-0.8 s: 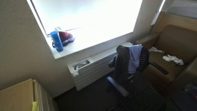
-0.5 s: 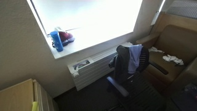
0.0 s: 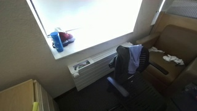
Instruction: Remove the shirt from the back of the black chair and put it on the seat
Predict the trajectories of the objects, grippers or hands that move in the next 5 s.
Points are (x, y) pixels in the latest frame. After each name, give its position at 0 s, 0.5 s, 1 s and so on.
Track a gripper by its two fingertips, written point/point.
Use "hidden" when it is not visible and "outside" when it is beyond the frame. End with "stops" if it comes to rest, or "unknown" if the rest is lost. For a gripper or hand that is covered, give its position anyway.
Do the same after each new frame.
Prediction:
black robot gripper: outside (191, 49)/(193, 50) (186, 61)/(189, 62) (171, 67)/(174, 68) (163, 66)/(166, 68) (155, 65)/(158, 67) (145, 59)/(147, 61) (136, 55)/(138, 57) (136, 59)/(137, 61) (129, 64)/(131, 66) (126, 63)/(128, 66)

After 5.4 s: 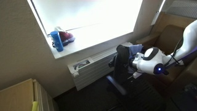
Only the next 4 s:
dark green shirt: (120, 62) (123, 60) (124, 59) (126, 58) (144, 51) (162, 44) (171, 46) (155, 58) (140, 78)
lavender cloth: (135, 58) (138, 58) (140, 59) stops
black robot gripper: (124, 64)/(126, 68) (124, 63)/(125, 66) (124, 61)/(125, 62) (126, 47)/(127, 48) outside outside outside (166, 31)/(168, 33) (158, 37)/(157, 42)

